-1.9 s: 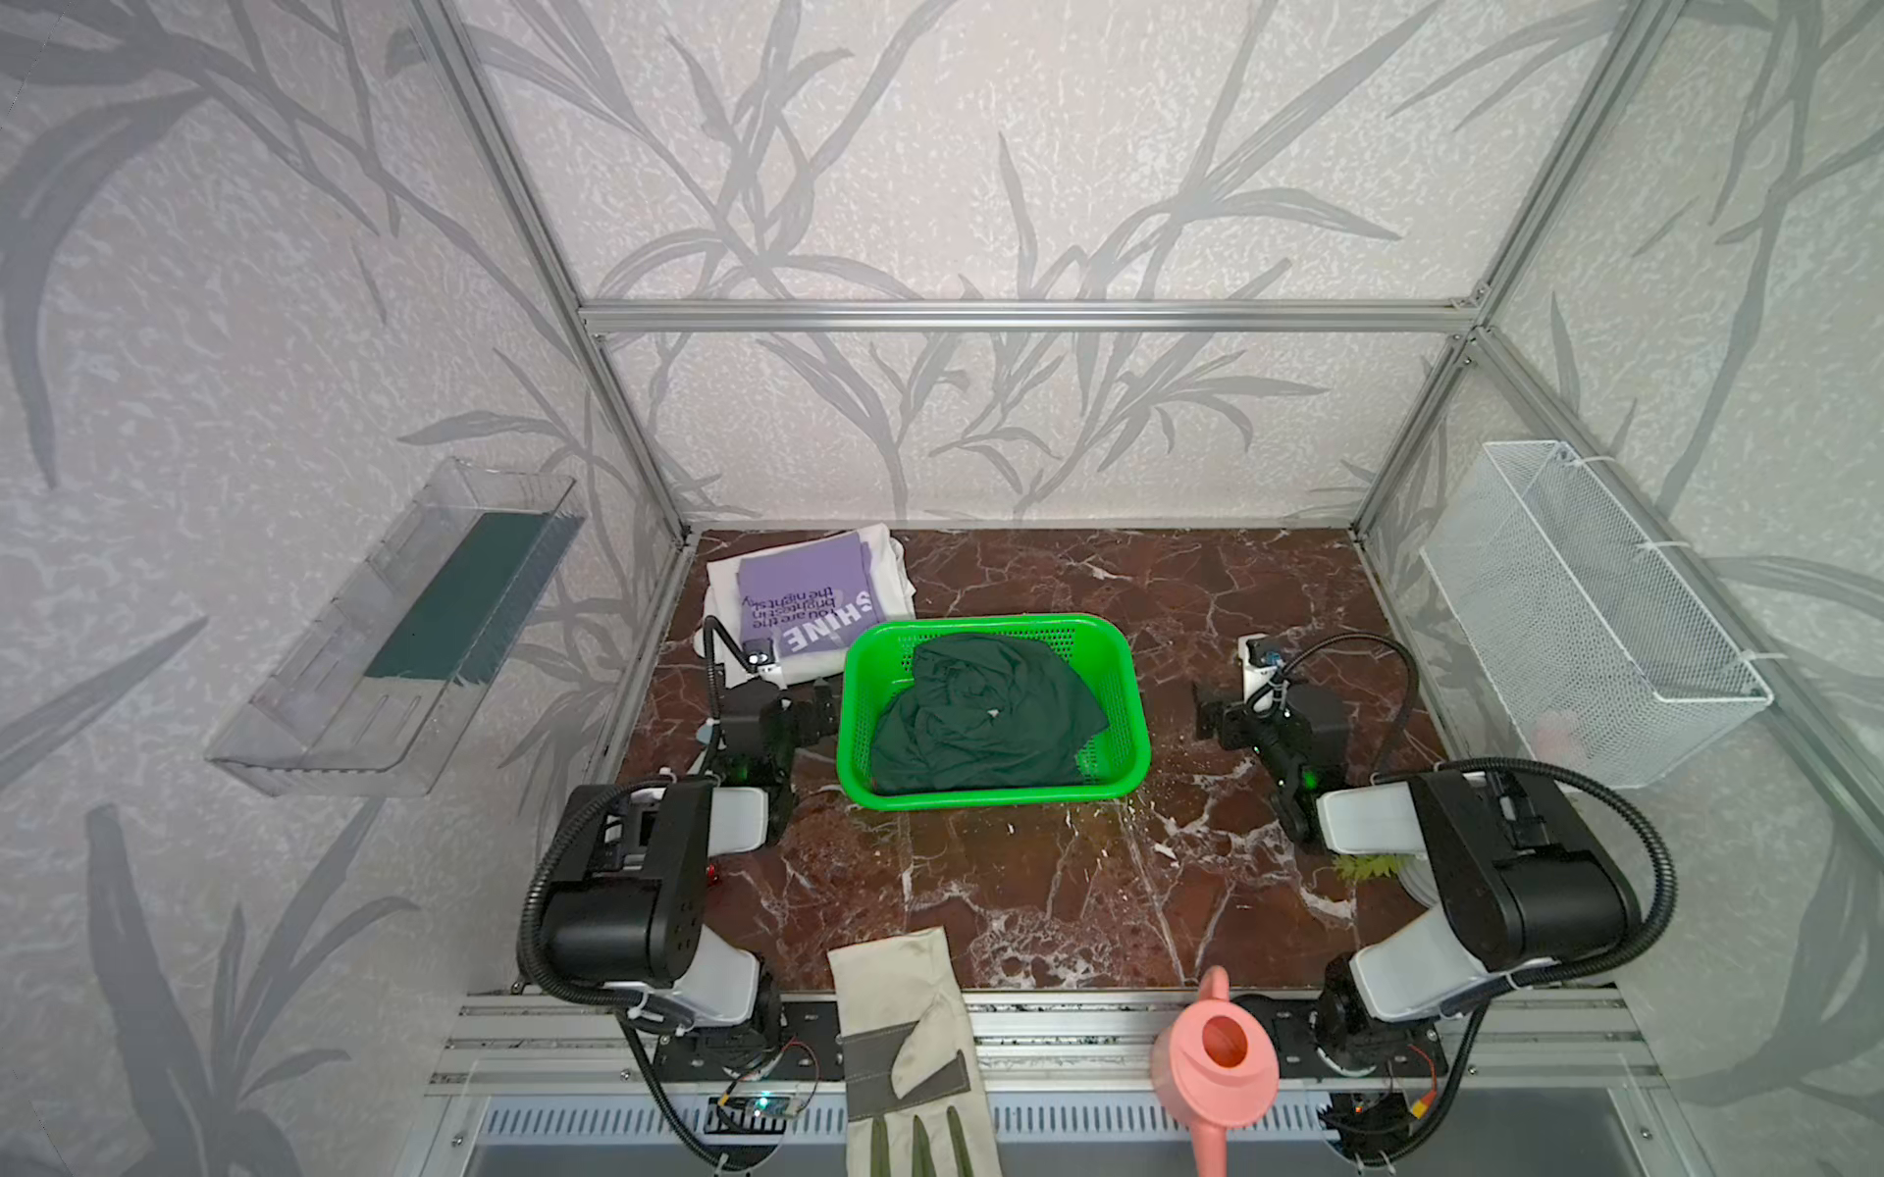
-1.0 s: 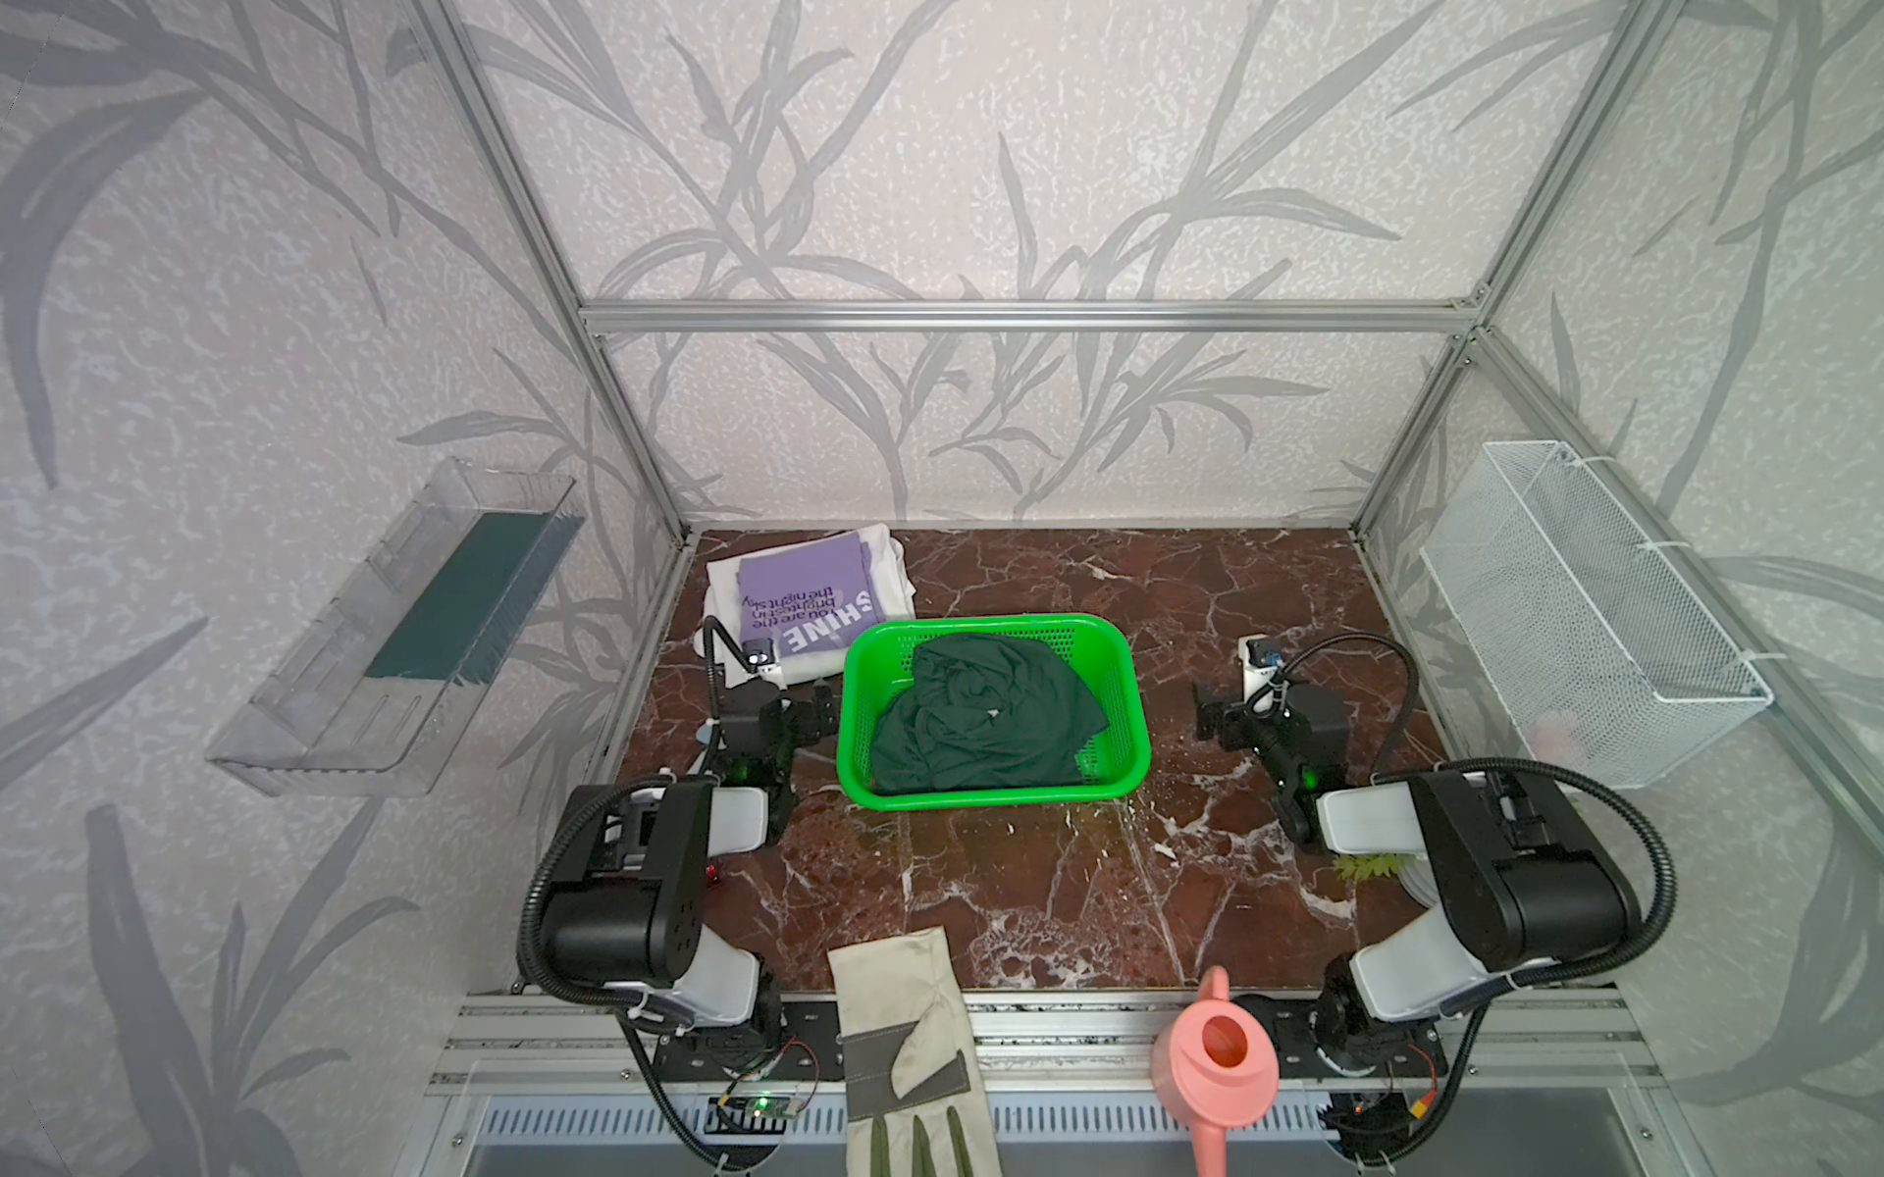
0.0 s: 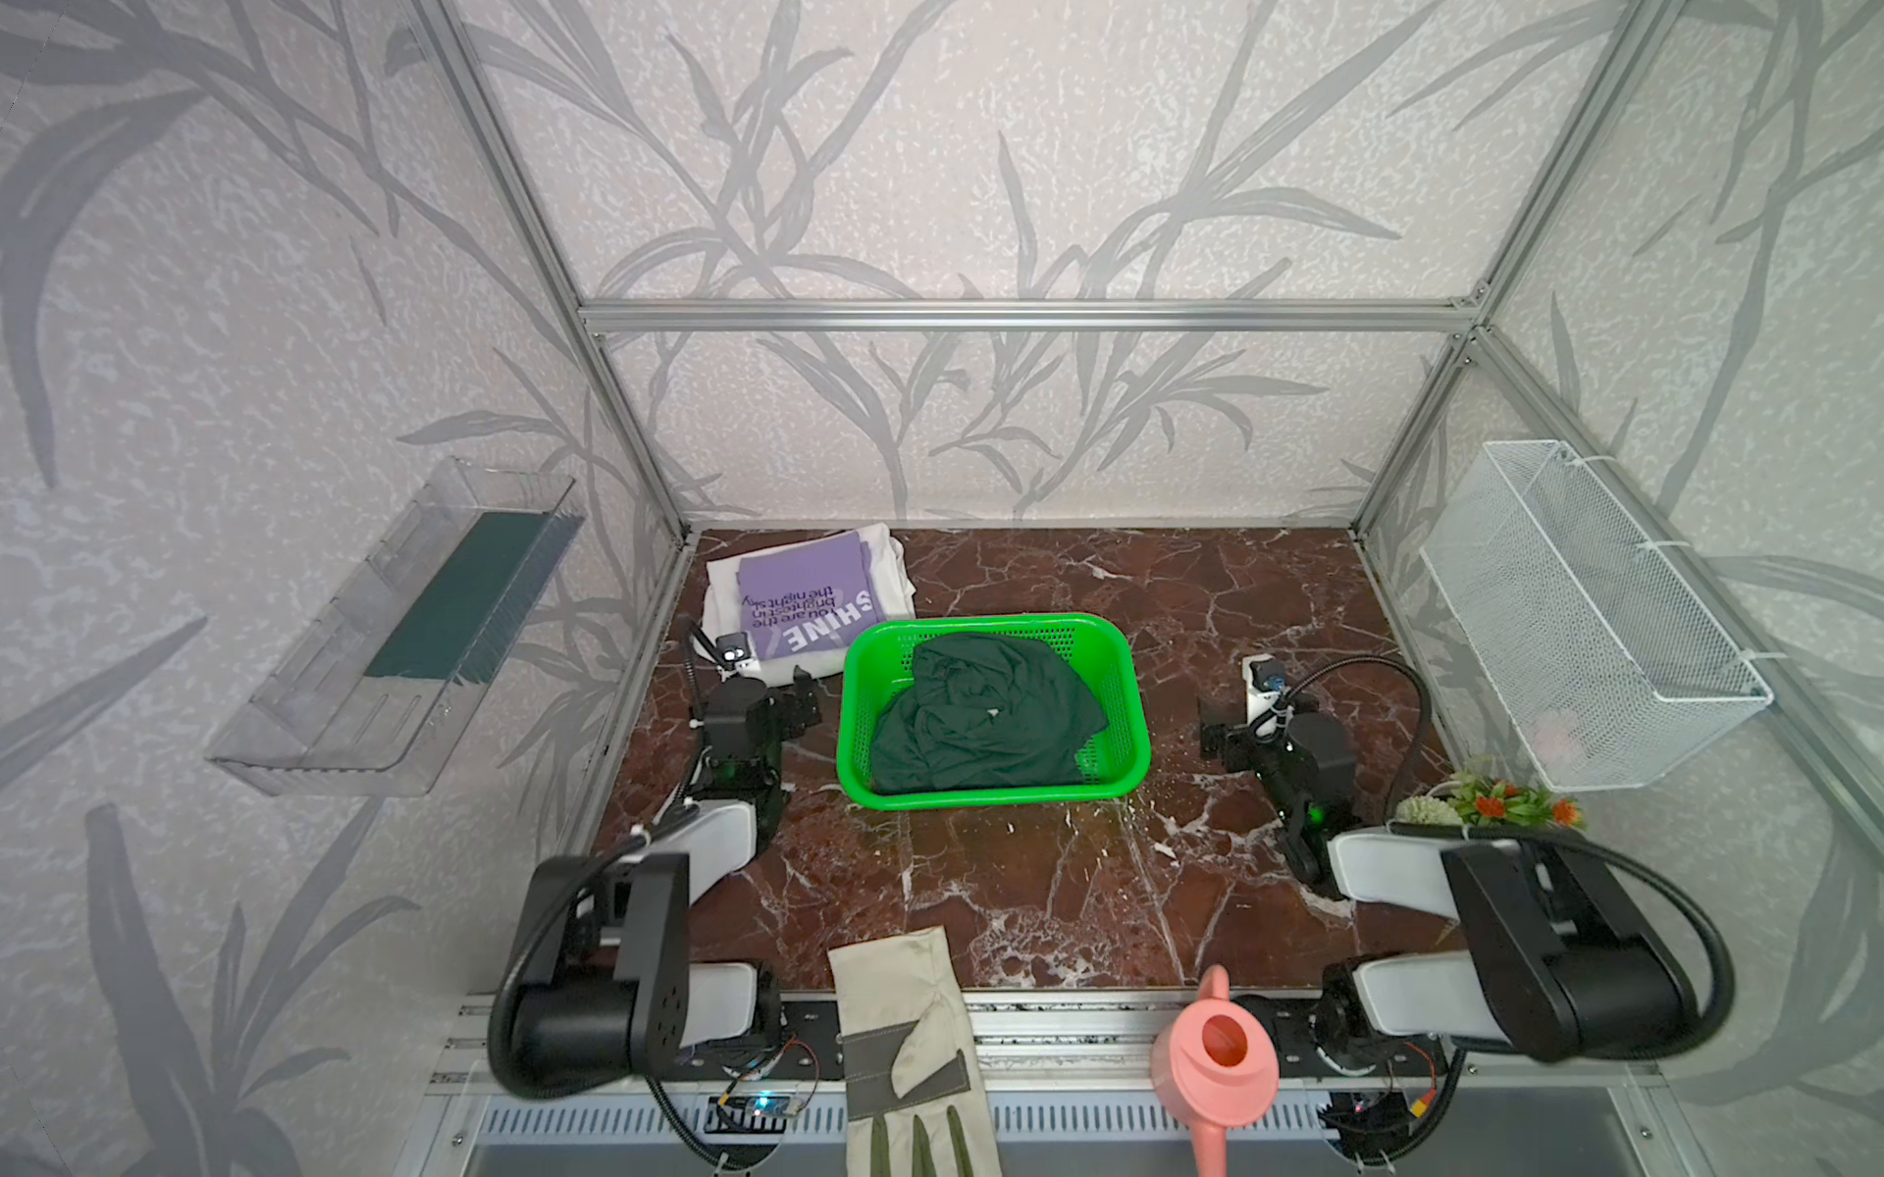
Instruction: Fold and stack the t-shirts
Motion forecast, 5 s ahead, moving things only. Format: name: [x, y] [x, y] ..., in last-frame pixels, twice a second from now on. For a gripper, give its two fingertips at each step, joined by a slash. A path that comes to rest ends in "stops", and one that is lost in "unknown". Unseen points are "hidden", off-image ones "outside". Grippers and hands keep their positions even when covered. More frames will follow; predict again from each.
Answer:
green plastic basket: [992, 709] [992, 709] [994, 708] [1017, 690] [1041, 673] [1070, 652] [1174, 593] [1265, 549] [1301, 544] stops
dark green t-shirt: [986, 715] [986, 715] [988, 714] [1011, 693] [1035, 672] [1063, 649] [1163, 591] [1250, 546] [1287, 541] stops
robot's left gripper: [723, 688]/[796, 672] [748, 688]/[822, 664] [746, 751]/[816, 715] [719, 771]/[791, 735] [719, 774]/[792, 741] [768, 744]/[834, 715] [865, 686]/[924, 666] [948, 628]/[1003, 623] [988, 595]/[1041, 596] [989, 589]/[1042, 597] [998, 604]/[1048, 616]
robot's right gripper: [1202, 699]/[1273, 687] [1131, 689]/[1200, 670] [871, 717]/[933, 688] [820, 728]/[867, 708] [853, 727]/[876, 719] [941, 697]/[954, 693] [1063, 598]/[1074, 597] [1136, 549]/[1146, 548] [1174, 542]/[1185, 542] [1163, 532]/[1201, 531] [1247, 507]/[1286, 513]

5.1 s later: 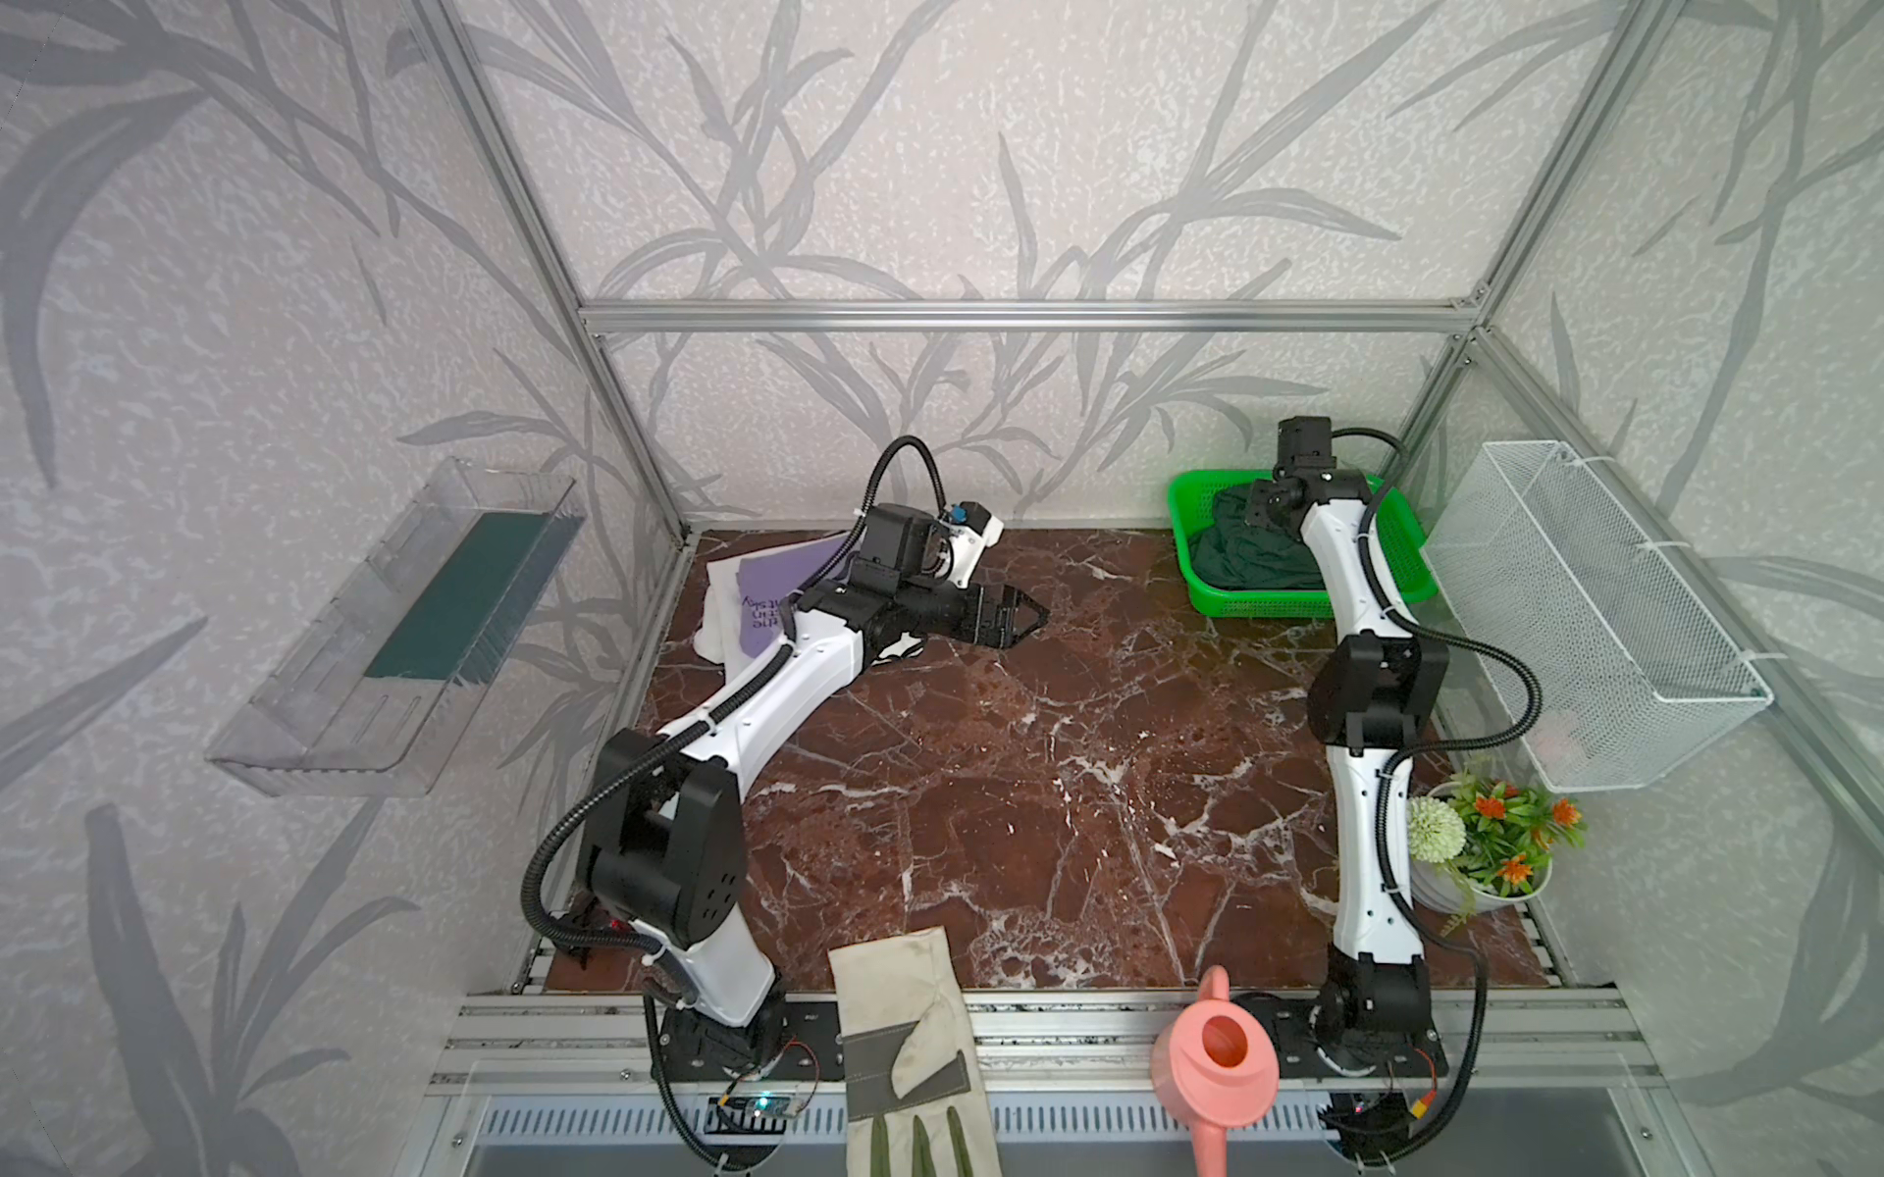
dark green t-shirt: [1289, 541] [1289, 541] [1289, 541] [1267, 515] [1238, 480] [1125, 572] [1041, 637] [986, 666] stops
robot's left gripper: [999, 604]/[1048, 617] [1001, 611]/[1049, 624] [1007, 614]/[1056, 628] [997, 589]/[1050, 610] [976, 580]/[1033, 606] [930, 569]/[997, 596] [822, 681]/[902, 701] [819, 719]/[896, 727] [811, 726]/[889, 724] [808, 783]/[863, 768] [810, 791]/[847, 778]
robot's right gripper: [1254, 510]/[1294, 517] [1254, 542]/[1284, 547] [1266, 538]/[1268, 538] [1301, 449]/[1303, 450] [1277, 315]/[1279, 315] [1069, 436]/[1071, 435] [914, 573]/[915, 573] [802, 616]/[803, 615] [822, 610]/[869, 598] [1076, 643]/[1128, 645] [1123, 707]/[1174, 714]

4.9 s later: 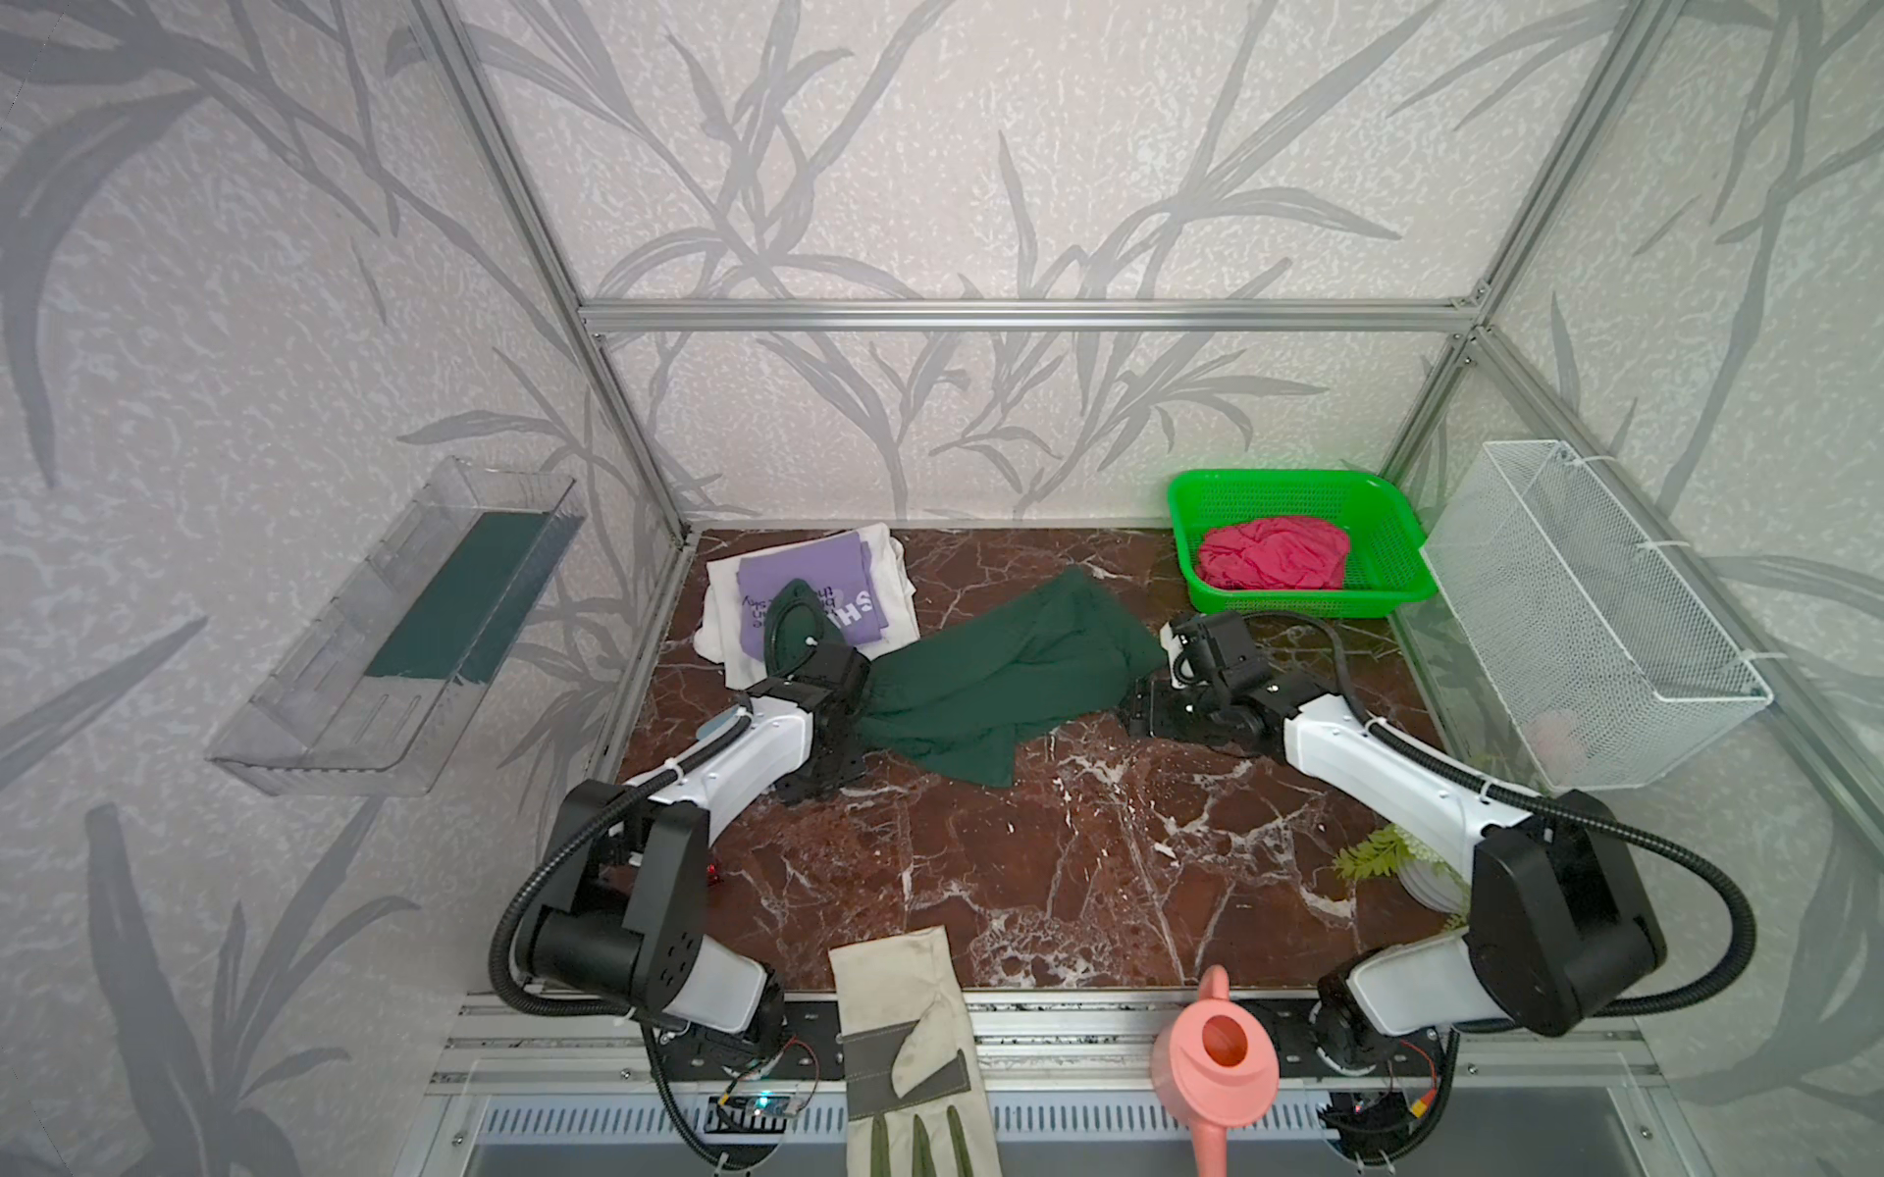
dark green t-shirt: [977, 677] [977, 677] [971, 677] [971, 677] [1014, 724] [1024, 740] [1024, 737] [1024, 736] [1024, 736] [1027, 709] [1051, 618]
robot's left gripper: [803, 789]/[840, 776] [837, 786]/[843, 784] [835, 786]/[836, 786] [837, 754]/[838, 754] [940, 686]/[940, 686] [1060, 781]/[1095, 790] [1018, 853]/[1054, 862] [1023, 867]/[1054, 878] [1017, 870]/[1018, 871] [862, 631]/[863, 631] [734, 350]/[735, 350]
robot's right gripper: [1119, 711]/[1171, 717] [1119, 699]/[1165, 706] [1113, 699]/[1134, 702] [1127, 672]/[1128, 673] [1233, 635]/[1235, 635] [1238, 710]/[1240, 710] [1231, 708]/[1232, 708] [1235, 712]/[1236, 712] [1234, 710]/[1236, 711] [1236, 616]/[1238, 617] [1343, 443]/[1344, 444]

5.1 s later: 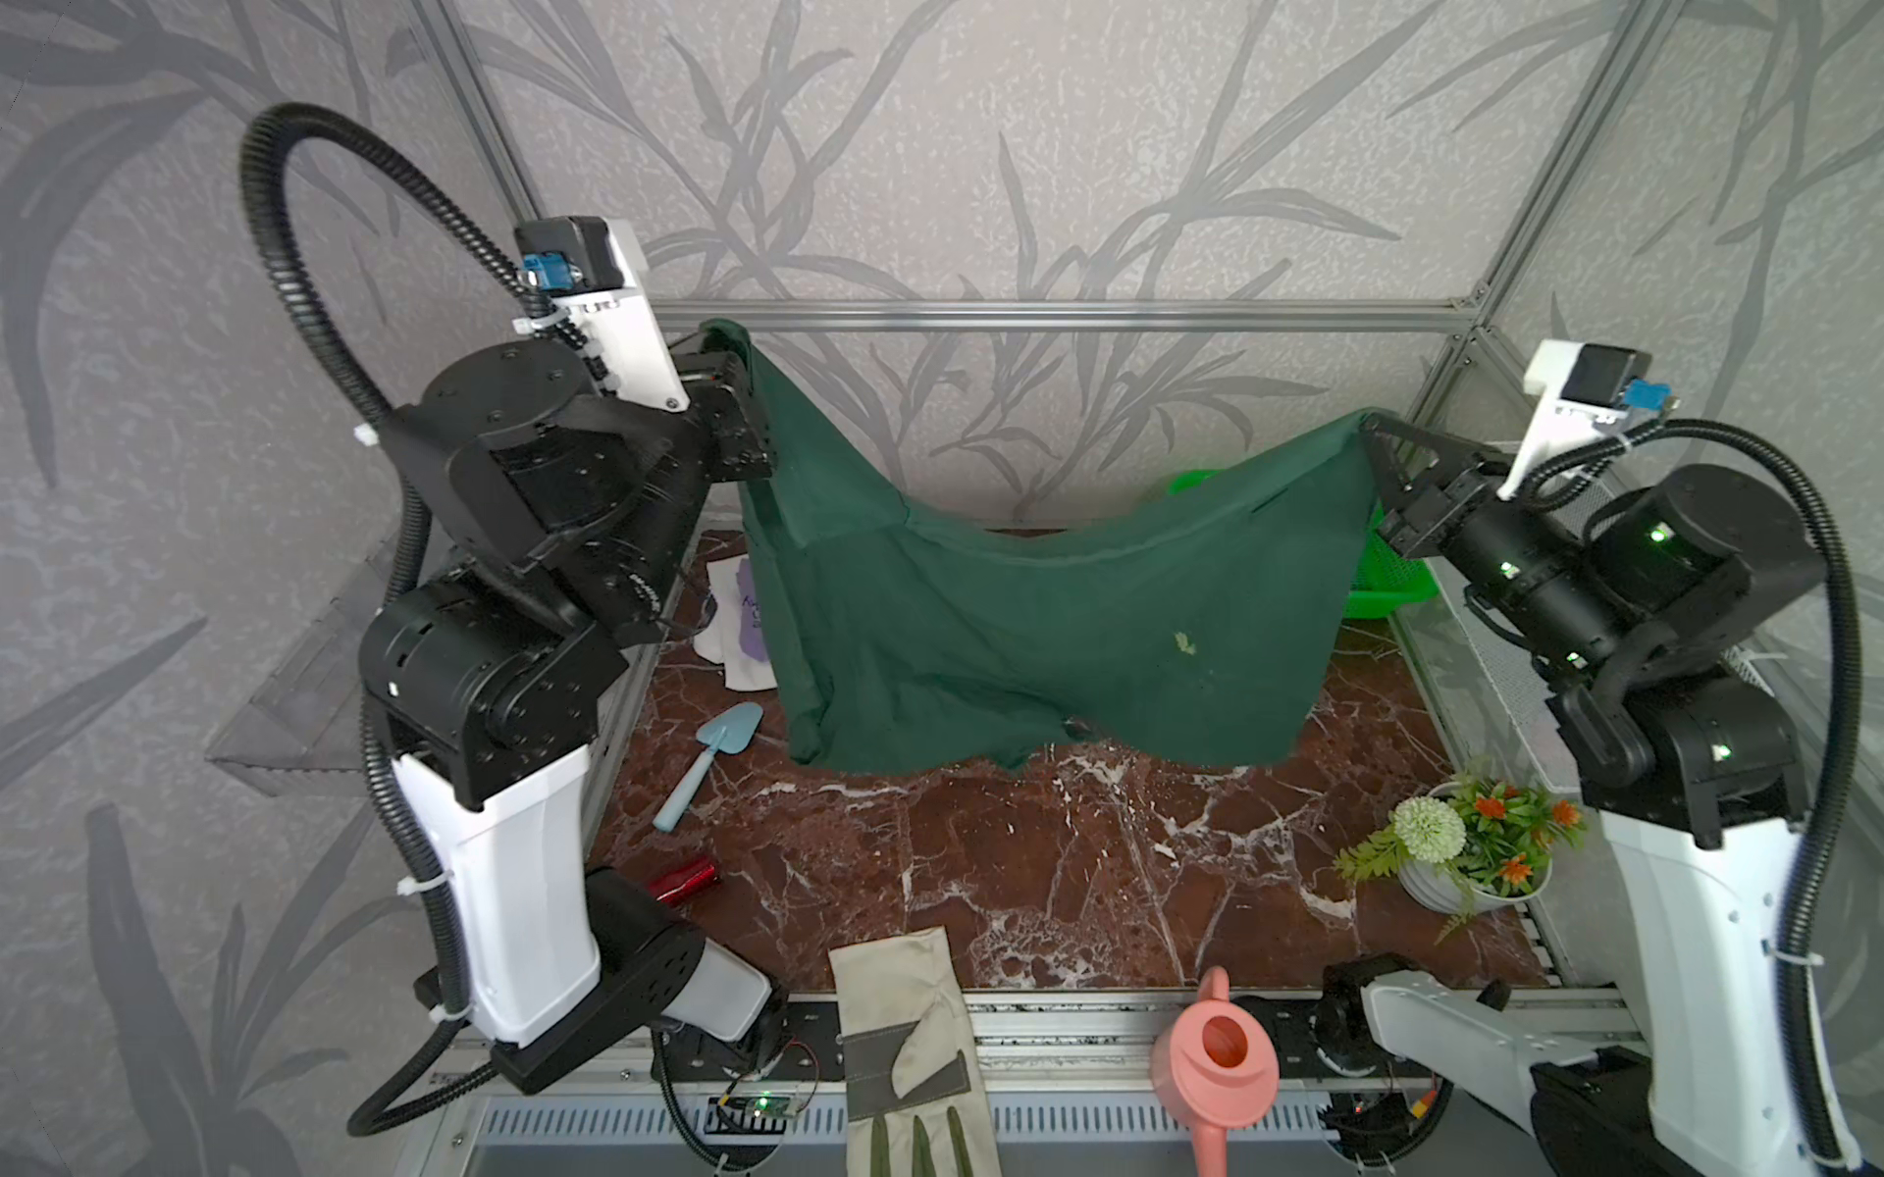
dark green t-shirt: [1054, 606] [1030, 553] [960, 641] [1000, 726] [1022, 765] stops
robot's left gripper: [720, 334]/[720, 334] [462, 251]/[463, 251] [322, 258]/[323, 258] [793, 415]/[794, 415] [805, 547]/[805, 547] [820, 529]/[820, 529] [802, 502]/[833, 489] [836, 531]/[873, 518] [886, 591]/[912, 579] stops
robot's right gripper: [1370, 419]/[1372, 419] [1592, 300]/[1594, 299] [1614, 331]/[1616, 331] [1317, 551]/[1319, 551] [1258, 607]/[1260, 607] [1216, 584]/[1217, 584] [1152, 537]/[1186, 538] [1120, 544]/[1172, 535] [1106, 715]/[1157, 707] [1095, 721]/[1144, 713] [1092, 722]/[1141, 714]

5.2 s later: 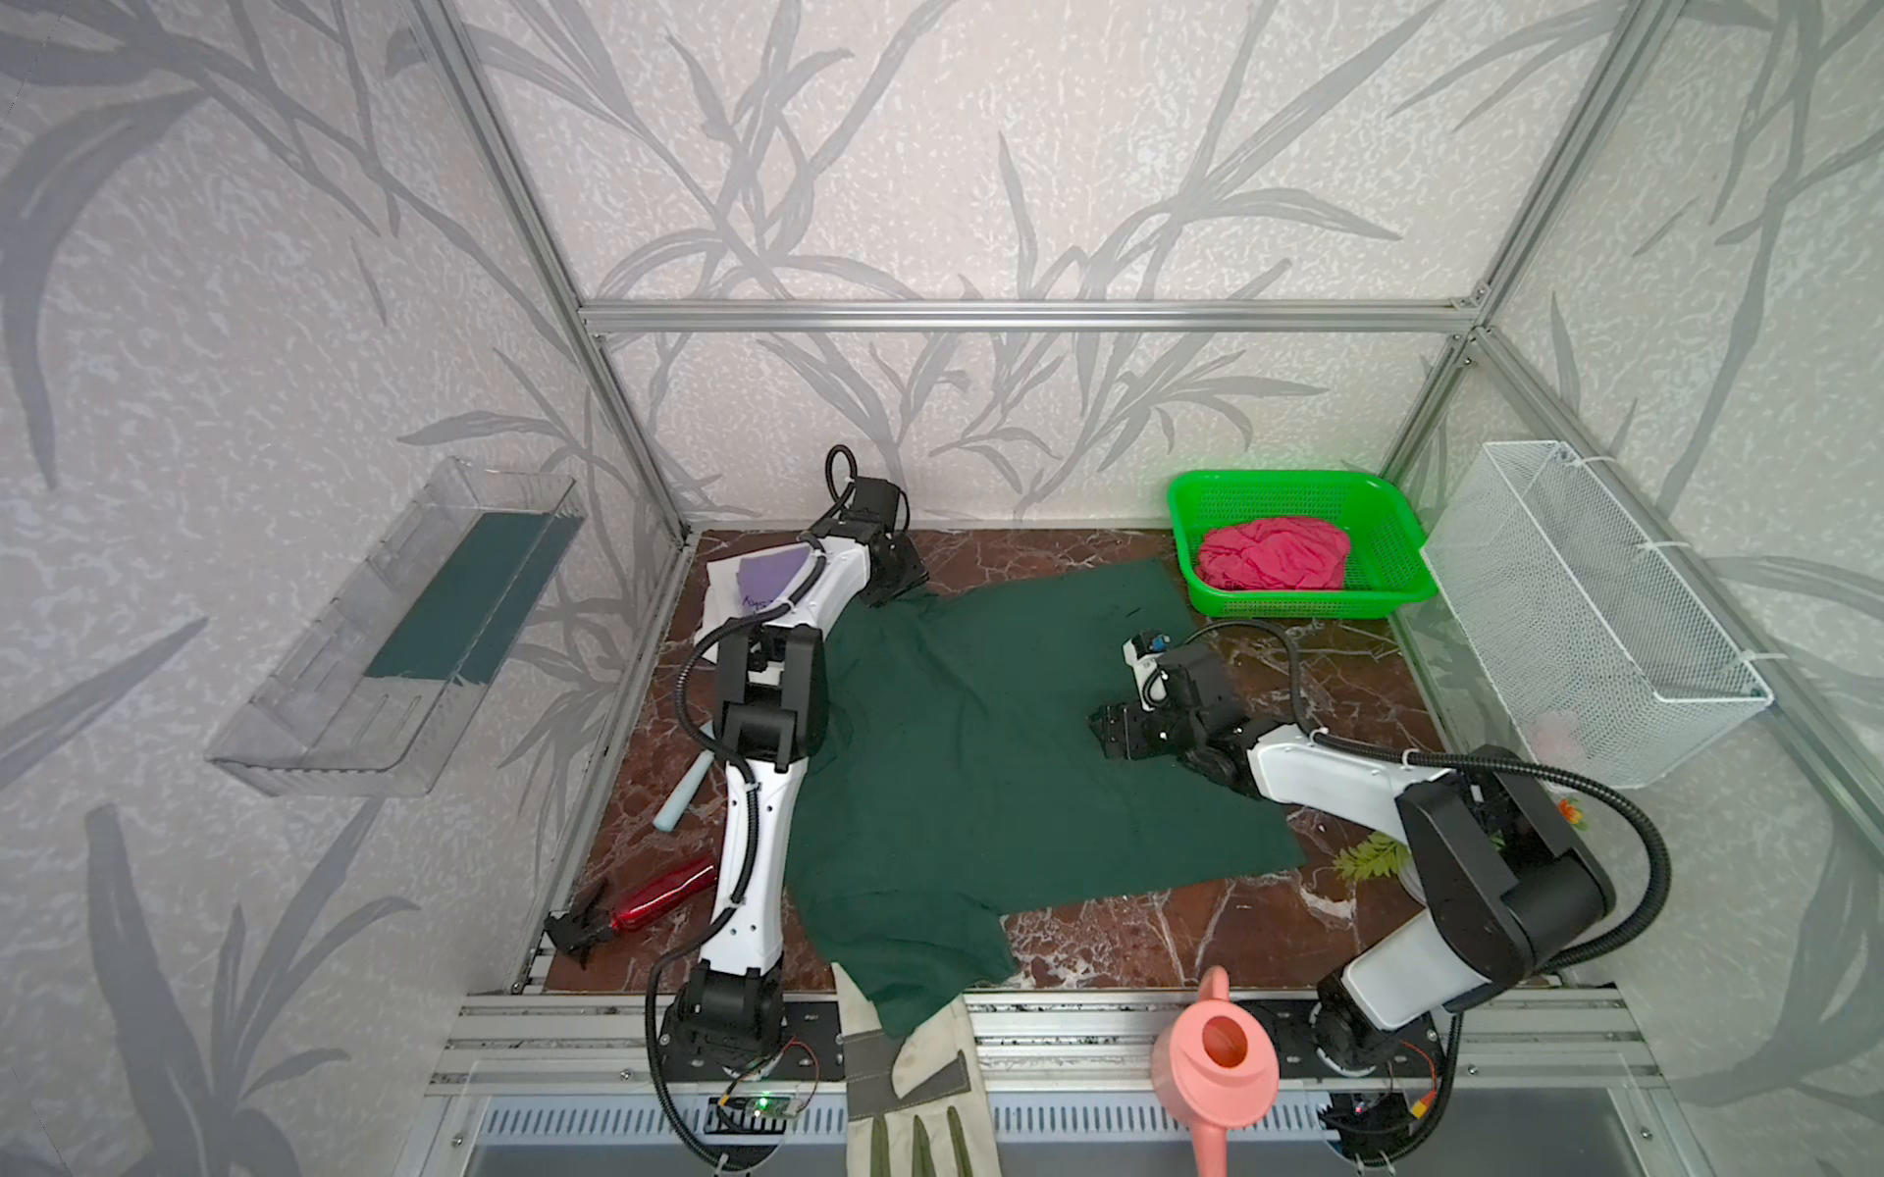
robot's left gripper: [898, 589]/[922, 575] [919, 575]/[941, 561] [907, 587]/[930, 576] [893, 592]/[911, 583] [902, 590]/[907, 587] [922, 540]/[923, 540] [928, 543]/[956, 536] [854, 764]/[888, 753] [844, 803]/[876, 788] [808, 847]/[836, 827] [840, 717]/[872, 700]
robot's right gripper: [1091, 722]/[1139, 714] [1088, 724]/[1137, 716] [1085, 726]/[1132, 718] [1083, 724]/[1130, 716] [1082, 725]/[1129, 717] [1081, 729]/[1129, 721] [1092, 722]/[1141, 715] [1150, 762]/[1205, 764] [1155, 795]/[1211, 804] [1146, 855]/[1204, 868] [1159, 734]/[1220, 743]

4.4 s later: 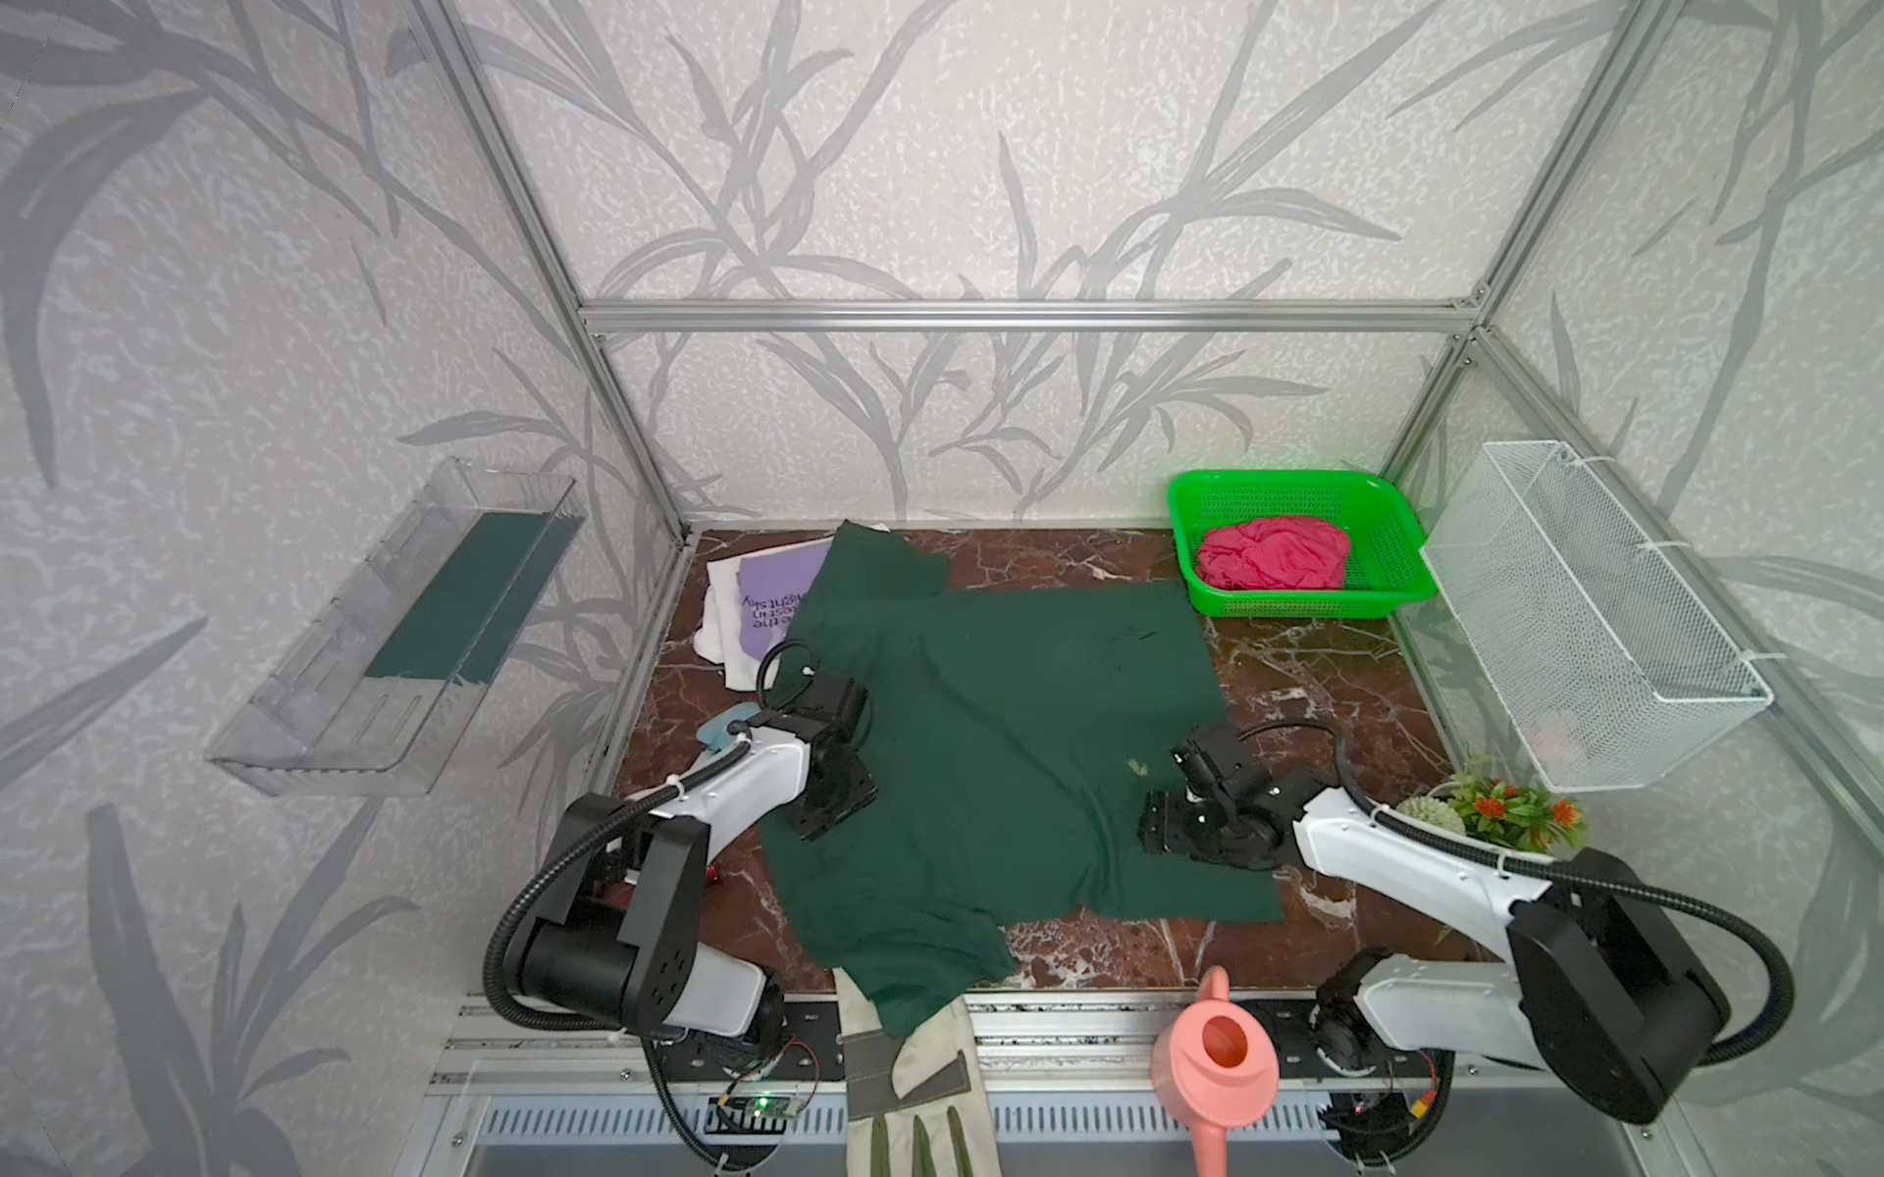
robot's left gripper: [824, 826]/[852, 806] [818, 750]/[850, 731] [867, 733]/[897, 721] [850, 759]/[881, 746] [846, 749]/[880, 737] [840, 551]/[867, 544] [851, 547]/[873, 541] [867, 543]/[871, 542] [868, 539]/[869, 539] [824, 533]/[824, 533] [780, 580]/[780, 580]
robot's right gripper: [1142, 837]/[1199, 849] [1184, 765]/[1247, 778] [1109, 738]/[1164, 741] [1120, 762]/[1174, 768] [1142, 794]/[1201, 799] [1141, 669]/[1196, 672] [1129, 651]/[1181, 653] [1121, 660]/[1172, 663] [1140, 667]/[1191, 673] [1156, 649]/[1207, 655] [1151, 620]/[1190, 625]

